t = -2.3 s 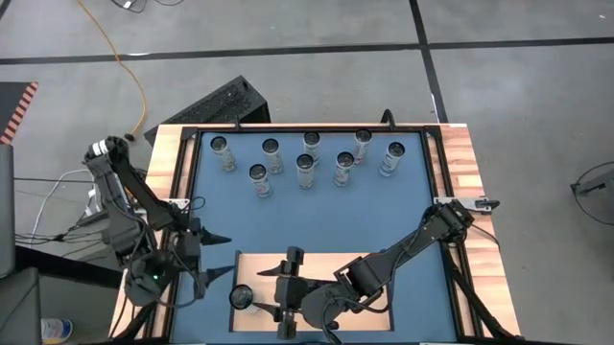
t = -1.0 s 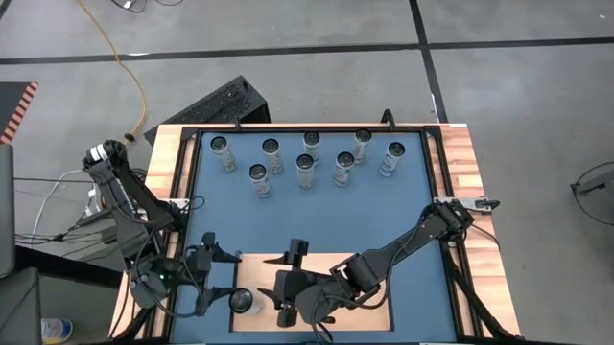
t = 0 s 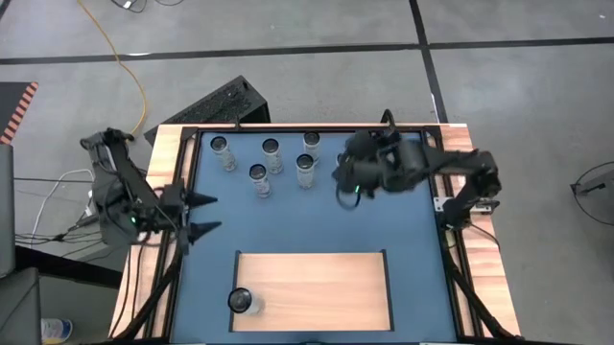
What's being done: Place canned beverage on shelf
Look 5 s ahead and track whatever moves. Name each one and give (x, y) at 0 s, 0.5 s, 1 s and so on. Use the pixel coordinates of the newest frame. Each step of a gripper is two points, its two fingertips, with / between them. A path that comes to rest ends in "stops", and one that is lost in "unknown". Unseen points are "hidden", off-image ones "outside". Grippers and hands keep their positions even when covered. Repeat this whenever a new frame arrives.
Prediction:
white can with dark lid: hidden hidden (391, 159) (391, 159) (391, 159) (391, 159) (391, 160) (387, 160) (363, 160) (339, 181) (322, 214)
robot's left gripper: (219, 199)/(221, 223) (217, 197)/(217, 221) (201, 171)/(196, 196) (214, 197)/(205, 223) (237, 208)/(223, 231) (248, 190)/(238, 213) (247, 187)/(238, 210) (247, 184)/(240, 207) (247, 181)/(242, 203) (247, 181)/(242, 203) (245, 189)/(238, 210)
robot's right gripper: (345, 150)/(362, 136) (395, 134)/(414, 128) (386, 134)/(403, 127) (387, 141)/(404, 134) (387, 148)/(403, 140) (387, 156)/(402, 146) (389, 159)/(403, 150) (392, 160)/(403, 153) (375, 155)/(385, 147) (349, 175)/(357, 162) (333, 210)/(336, 195)

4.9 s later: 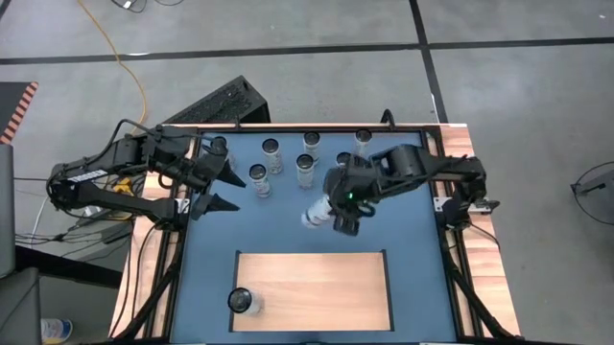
white can with dark lid: (321, 210) (325, 233) (320, 216) (307, 196) (304, 200) (301, 204) (296, 206) stops
robot's left gripper: (245, 188)/(239, 209) (244, 193)/(236, 215) (245, 189)/(239, 211) (243, 193)/(236, 215) (243, 193)/(235, 215) (243, 192)/(235, 215) (243, 188)/(237, 211) (243, 188)/(237, 211) (244, 185)/(238, 208) (259, 184)/(253, 208) (285, 186)/(280, 209)
robot's right gripper: (331, 205)/(335, 190) (333, 235)/(334, 218) (330, 219)/(331, 202) (314, 198)/(313, 183) (310, 203)/(309, 189) (305, 206)/(303, 191) (300, 207)/(299, 192) (296, 208)/(294, 192) (295, 211)/(293, 192) (303, 202)/(302, 180) (321, 201)/(322, 177)

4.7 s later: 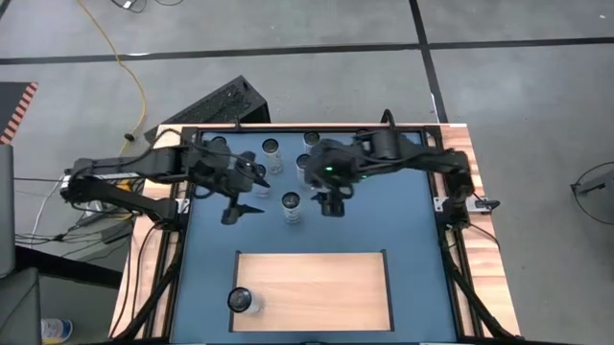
white can with dark lid: (292, 208) (292, 208) (292, 208) (290, 207) (286, 206) (282, 204) (261, 218) (249, 241) (247, 256) (246, 263) (244, 269)
robot's left gripper: (270, 188)/(265, 211) (287, 186)/(283, 208) (298, 191)/(295, 212) (297, 192)/(295, 212) (296, 195)/(294, 210) (289, 191)/(286, 207) (263, 199)/(258, 218) (249, 229)/(243, 249) (251, 247)/(245, 268) (247, 255)/(240, 276) (247, 257)/(239, 278)
robot's right gripper: (311, 198)/(311, 176) (324, 208)/(324, 184) (327, 214)/(327, 189) (327, 216)/(327, 192) (328, 217)/(328, 192) (334, 216)/(334, 192) stops

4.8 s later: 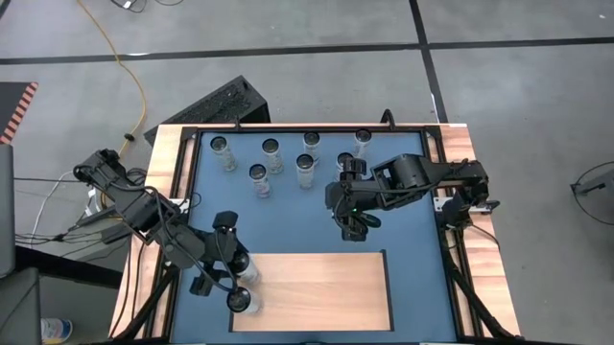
robot's left gripper: (247, 256)/(239, 277) (247, 261)/(239, 282) (248, 261)/(239, 283) (249, 264)/(237, 288) (248, 264)/(235, 288) (235, 246)/(224, 270) (226, 210)/(221, 235) (228, 207)/(223, 232) stops
robot's right gripper: (333, 216)/(335, 192) (333, 216)/(335, 192) (333, 216)/(335, 192) (333, 216)/(334, 192) (333, 216)/(334, 192) (327, 216)/(328, 191) (326, 173)/(330, 150) (330, 112)/(340, 94) (307, 124)/(315, 108) (307, 133)/(314, 118) (307, 140)/(314, 123)

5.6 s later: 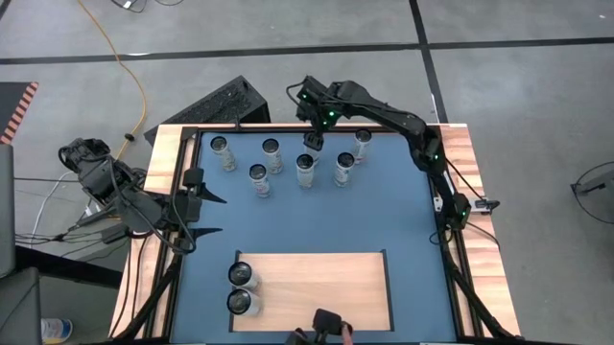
robot's right gripper: (307, 142)/(316, 123) (309, 145)/(317, 126) (311, 139)/(315, 130) (313, 137)/(314, 133) (309, 144)/(309, 144) (308, 146)/(308, 146) (307, 154)/(308, 145) (309, 147)/(313, 129) (308, 145)/(311, 128) (308, 146)/(312, 129) (309, 151)/(313, 135)

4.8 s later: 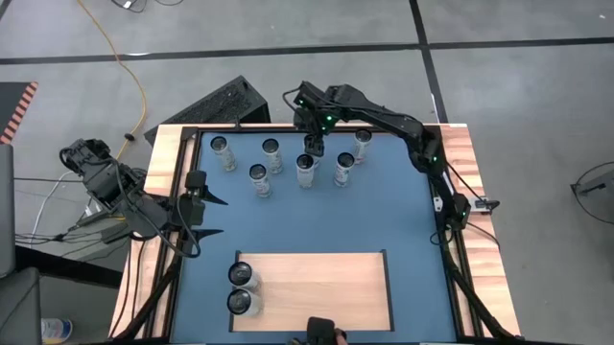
white can with dark lid: (312, 148) (312, 148) (312, 148) (314, 134) (311, 136) (302, 168) (299, 153) (287, 149) (282, 152) (275, 156) (268, 161)
robot's left gripper: (229, 206)/(224, 230) (229, 206)/(224, 230) (229, 206)/(224, 230) (229, 206)/(224, 230) (230, 207)/(226, 232) (234, 215)/(227, 240) (245, 194)/(245, 220) (267, 170)/(275, 192) (272, 166)/(280, 187) (268, 154)/(278, 174) (264, 148)/(274, 167)
robot's right gripper: (307, 147)/(311, 130) (309, 150)/(314, 134) (310, 148)/(313, 137) (316, 138)/(319, 126) (317, 131)/(319, 117) (313, 187)/(307, 172) (308, 156)/(317, 144) (295, 151)/(306, 141) (287, 156)/(298, 145) (286, 158)/(296, 146) (282, 162)/(291, 149)

